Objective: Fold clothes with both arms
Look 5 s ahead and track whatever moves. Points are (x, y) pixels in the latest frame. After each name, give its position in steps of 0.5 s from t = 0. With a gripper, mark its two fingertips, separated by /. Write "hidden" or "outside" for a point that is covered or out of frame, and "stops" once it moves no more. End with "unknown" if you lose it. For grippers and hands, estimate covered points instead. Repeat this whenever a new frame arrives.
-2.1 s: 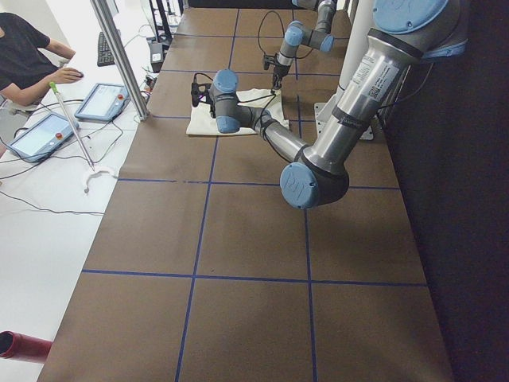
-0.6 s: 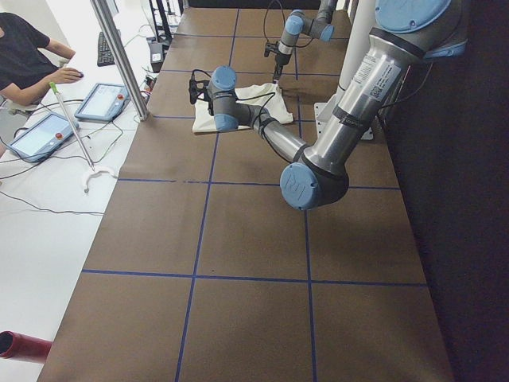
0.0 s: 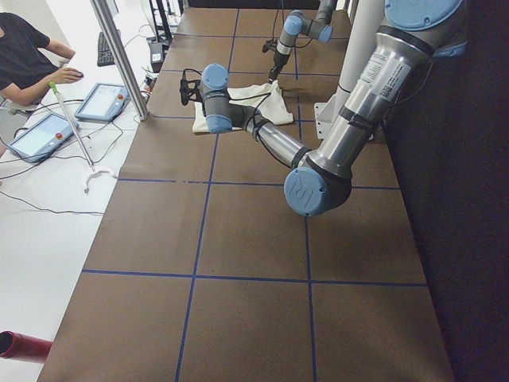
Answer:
robot's left gripper: (204, 111)/(203, 102) (204, 113)/(203, 104) (204, 114)/(203, 104) (204, 114)/(203, 105) (204, 114)/(203, 105) (204, 114)/(203, 106) (204, 114)/(204, 105) (225, 111)/(223, 103) (264, 116)/(261, 108) (284, 124)/(280, 115) (290, 127)/(287, 119)

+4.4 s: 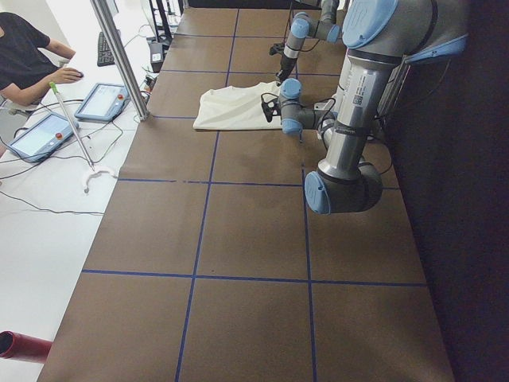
cream cloth garment: (242, 108) (242, 108) (242, 108) (242, 108) (242, 108) (242, 108) (239, 108) (233, 110) (228, 111) stops
robot's left gripper: (282, 124)/(279, 115) (290, 127)/(286, 118) (292, 129)/(289, 121) (292, 129)/(289, 123) (291, 124)/(290, 123) (290, 110)/(290, 109) (281, 97)/(281, 96) (244, 98)/(244, 97) (222, 103)/(221, 103) (210, 112)/(210, 112) (204, 117)/(204, 115)
robot's right gripper: (278, 86)/(279, 86) (278, 87)/(279, 86) (278, 86)/(279, 86) (278, 86)/(279, 86) (278, 86)/(279, 86) (278, 84)/(278, 84) (271, 78)/(272, 77) (250, 76)/(250, 76) (232, 83)/(233, 82) (226, 85)/(227, 85) (222, 88)/(222, 88)

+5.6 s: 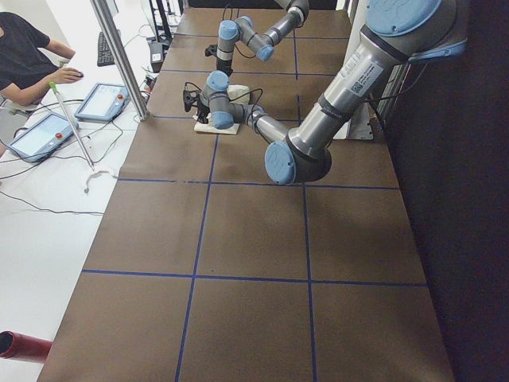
robot's left gripper: (199, 122)/(198, 114) (211, 128)/(211, 127) (220, 128)/(220, 128) (224, 125)/(224, 125) (239, 123)/(239, 123) (254, 118)/(254, 118) (250, 108)/(250, 108) (241, 101)/(241, 101) (246, 111)/(246, 111) (246, 122)/(246, 122) (248, 114)/(248, 114)
robot's right gripper: (220, 88)/(221, 88) (219, 88)/(219, 87) (219, 88)/(219, 87) (219, 88)/(219, 87) (219, 88)/(219, 87) (219, 88)/(220, 88) (209, 82)/(215, 79) (207, 82)/(219, 76) (209, 84)/(220, 78) stops

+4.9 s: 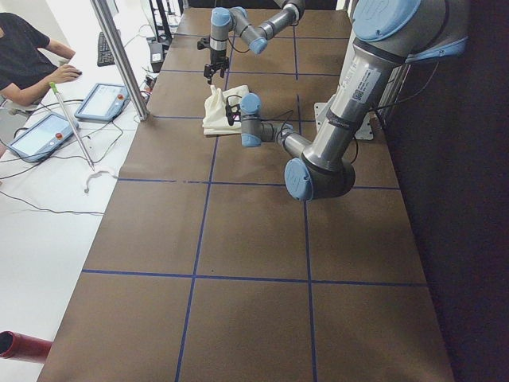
robot's left gripper: (248, 117)/(248, 117) (245, 111)/(245, 111) (235, 109)/(235, 109) (234, 108)/(234, 108) (233, 108)/(233, 108) (225, 105)/(225, 105) (224, 104)/(224, 104) (221, 105)/(221, 105) (197, 114)/(197, 114) (186, 109)/(186, 109) (190, 117)/(190, 117)
robot's right gripper: (210, 85)/(221, 78) (220, 92)/(230, 86) (236, 99)/(237, 98) (221, 100)/(221, 100) (205, 89)/(205, 89) (201, 74)/(201, 74) (203, 61)/(203, 61) (204, 61)/(204, 61) (207, 63)/(207, 63) (206, 61)/(206, 61) (205, 45)/(205, 45)

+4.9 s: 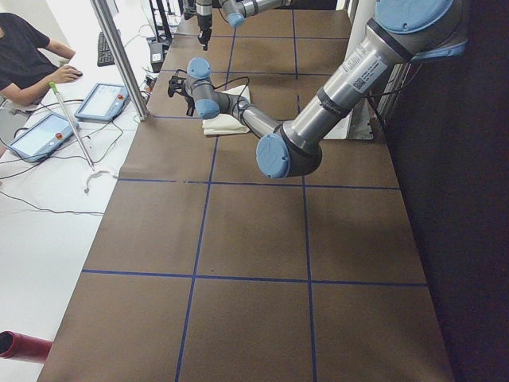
robot's left gripper: (190, 113)/(190, 113) (180, 141)/(180, 141) (162, 198)/(162, 198) (182, 234)/(193, 215) (203, 267)/(214, 241) (211, 262)/(220, 235) (210, 259)/(220, 233) (218, 266)/(226, 239) (222, 268)/(229, 241) stops
robot's right gripper: (205, 51)/(205, 51) (207, 25)/(207, 25) (222, 7)/(222, 7) (233, 7)/(234, 3) (241, 8)/(241, 1) (242, 9)/(243, 2) (243, 11)/(244, 4) (244, 12)/(244, 4) (245, 12)/(245, 5) stops

